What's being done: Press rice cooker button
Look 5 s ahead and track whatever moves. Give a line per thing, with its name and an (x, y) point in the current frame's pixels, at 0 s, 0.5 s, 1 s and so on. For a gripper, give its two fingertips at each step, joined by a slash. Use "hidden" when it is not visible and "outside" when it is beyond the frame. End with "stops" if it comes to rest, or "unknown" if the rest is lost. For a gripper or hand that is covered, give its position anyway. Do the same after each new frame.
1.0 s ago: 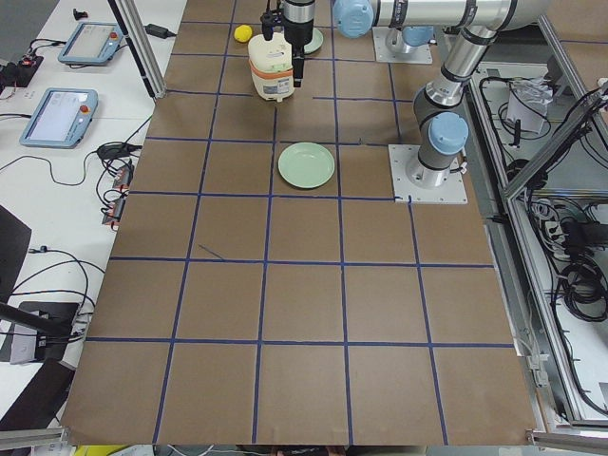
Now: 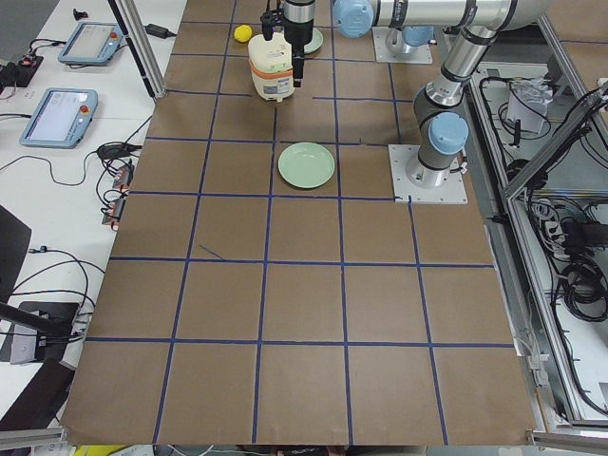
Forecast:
left gripper: outside outside outside (275, 23)/(275, 21) (274, 26)/(274, 24) (273, 32)/(273, 30) (272, 36)/(272, 35) (272, 38)/(272, 36) stops

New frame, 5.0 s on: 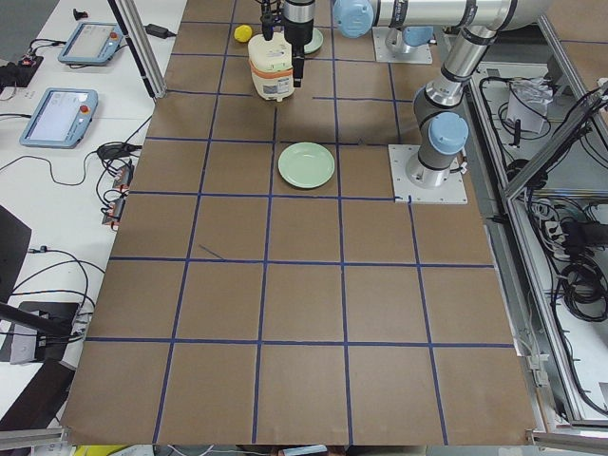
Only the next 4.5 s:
white rice cooker lid: (271, 49) (270, 45) (270, 41) (272, 38) stops
left gripper: (272, 43)/(272, 41) (272, 33)/(272, 32) (273, 25)/(273, 23) outside outside outside outside outside outside outside

